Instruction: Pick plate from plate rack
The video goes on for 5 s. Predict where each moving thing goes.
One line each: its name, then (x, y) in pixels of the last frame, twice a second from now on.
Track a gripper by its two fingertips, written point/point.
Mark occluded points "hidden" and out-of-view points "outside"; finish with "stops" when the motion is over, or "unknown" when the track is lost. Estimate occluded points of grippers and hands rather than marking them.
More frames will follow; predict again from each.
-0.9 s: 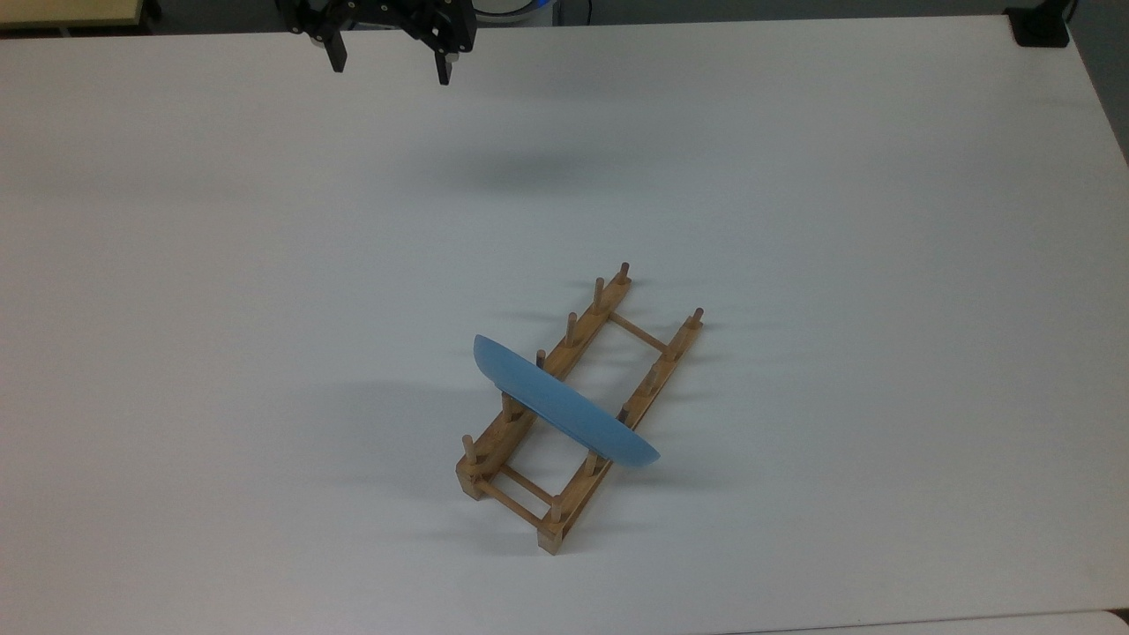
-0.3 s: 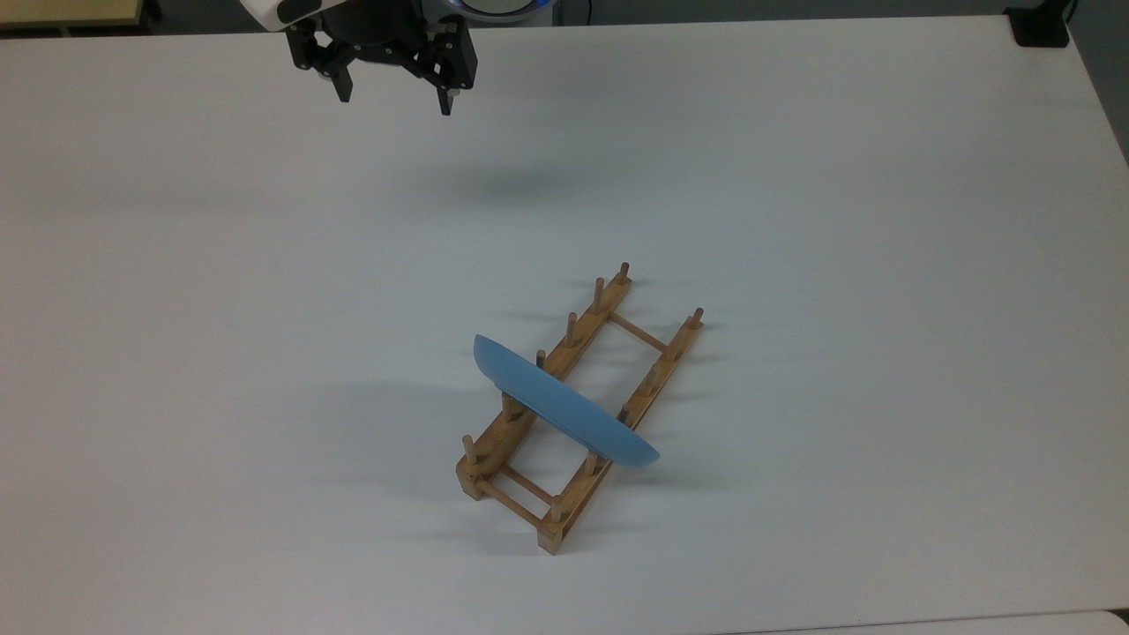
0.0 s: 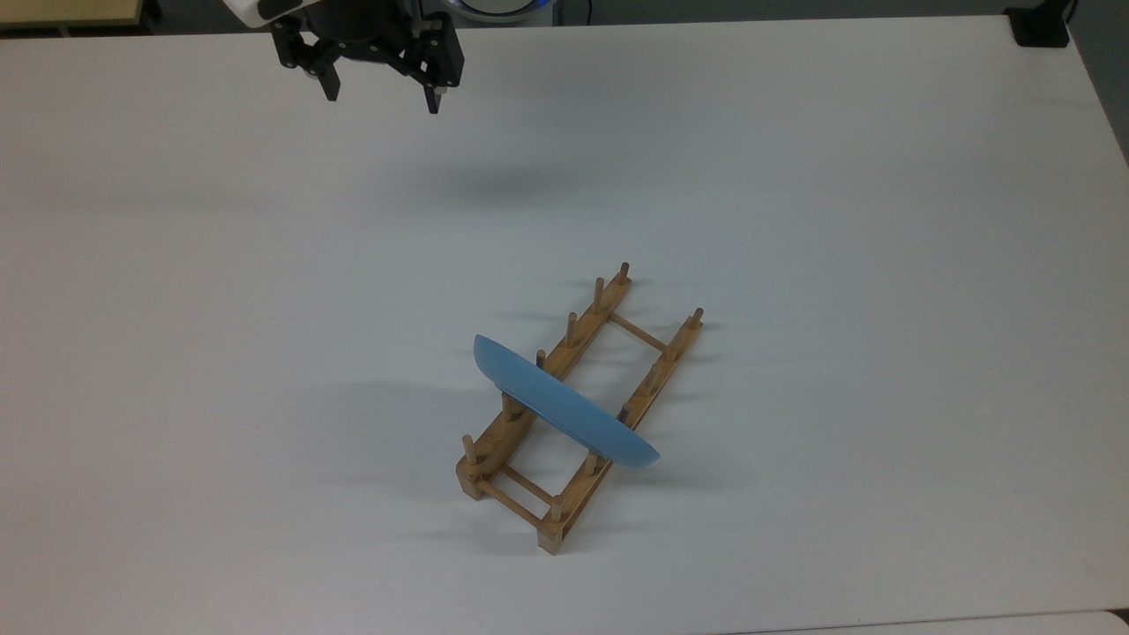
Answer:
gripper: (339, 92)/(431, 104) (332, 82)/(427, 81) (310, 129)/(421, 119) (334, 222)/(446, 213) (423, 314)/(510, 301) (478, 373)/(541, 364) (505, 379)/(537, 374) (501, 383)/(523, 380) (504, 385)/(520, 382) (517, 384)/(526, 382) (516, 378)/(521, 378)

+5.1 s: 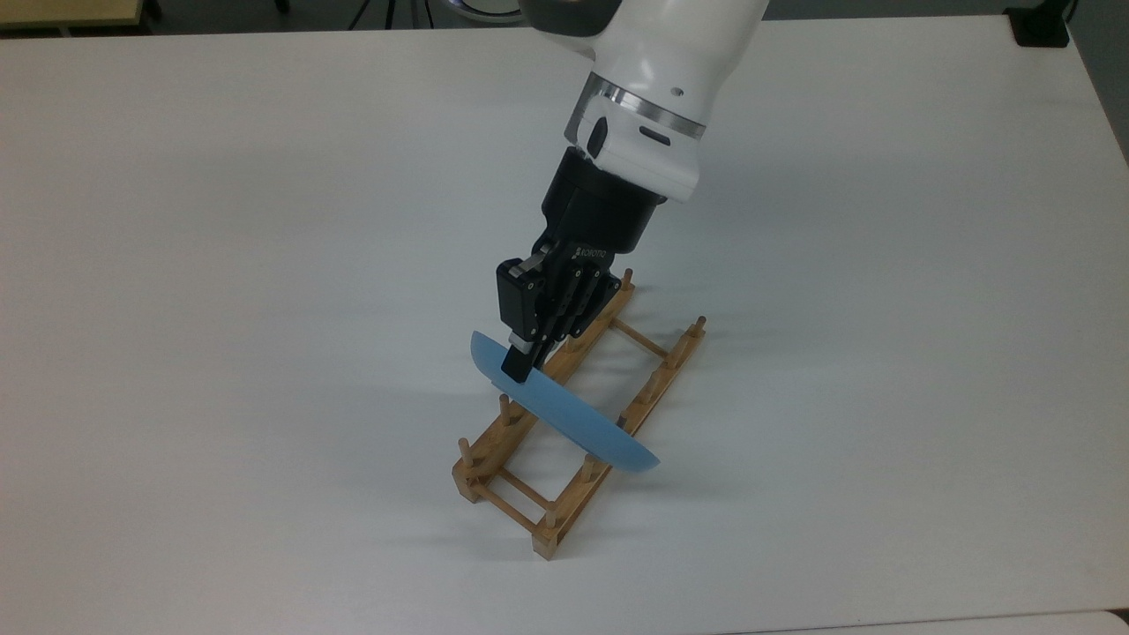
blue plate: (563, 404) (561, 390) (540, 383) (518, 343) (505, 256) (417, 188) (398, 221) (411, 248) (420, 273) stops
gripper: (515, 375)/(520, 375) (508, 354)/(513, 354) (479, 338)/(486, 338) (437, 309)/(445, 310) (386, 209)/(395, 210) (309, 156)/(316, 156) (305, 202)/(311, 202) (327, 243)/(332, 243) (342, 270)/(347, 270) (320, 271)/(358, 266) (287, 237)/(369, 238)

